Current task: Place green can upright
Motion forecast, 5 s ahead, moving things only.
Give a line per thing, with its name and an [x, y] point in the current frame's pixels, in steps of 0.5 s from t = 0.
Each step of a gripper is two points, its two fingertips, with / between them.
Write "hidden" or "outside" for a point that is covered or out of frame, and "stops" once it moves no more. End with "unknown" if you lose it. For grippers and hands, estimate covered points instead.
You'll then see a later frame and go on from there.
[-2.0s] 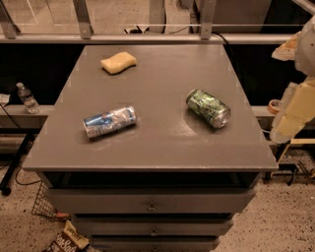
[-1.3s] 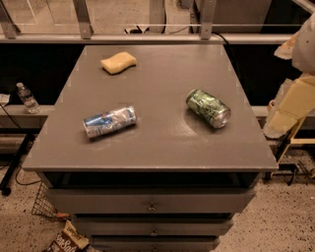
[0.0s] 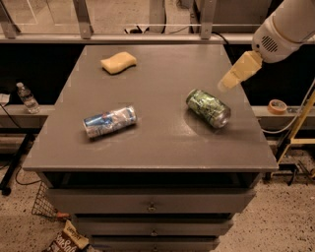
green can: [208, 109] [208, 109] [208, 109] [208, 109] [208, 109] [211, 105] [214, 98] [216, 88] [213, 82] [211, 79] [210, 79]
robot gripper: [221, 88]/[259, 49] [204, 92]/[243, 57] [188, 100]/[227, 69] [182, 113]/[220, 83] [181, 119]/[215, 90] [190, 110]/[210, 92] [193, 100]/[213, 84] [195, 86]/[212, 70] [195, 78]/[209, 62] [194, 75]/[207, 57] [194, 76]/[206, 56]

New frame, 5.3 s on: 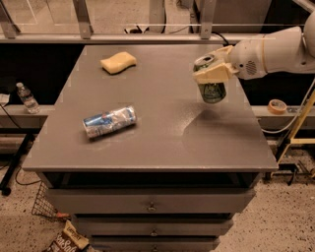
green can: [210, 79] [208, 83] [206, 85] [204, 86] [205, 87] [205, 88] [204, 88] [202, 88] stops
robot gripper: [194, 77]/[206, 56] [195, 82]/[205, 60] [194, 84]/[204, 62] [194, 84]/[204, 62] [195, 85]/[205, 64] [196, 85]/[205, 65] [194, 87]/[205, 66] [191, 90]/[203, 67] [193, 102]/[204, 61] [199, 97]/[211, 50] [209, 87]/[219, 34]

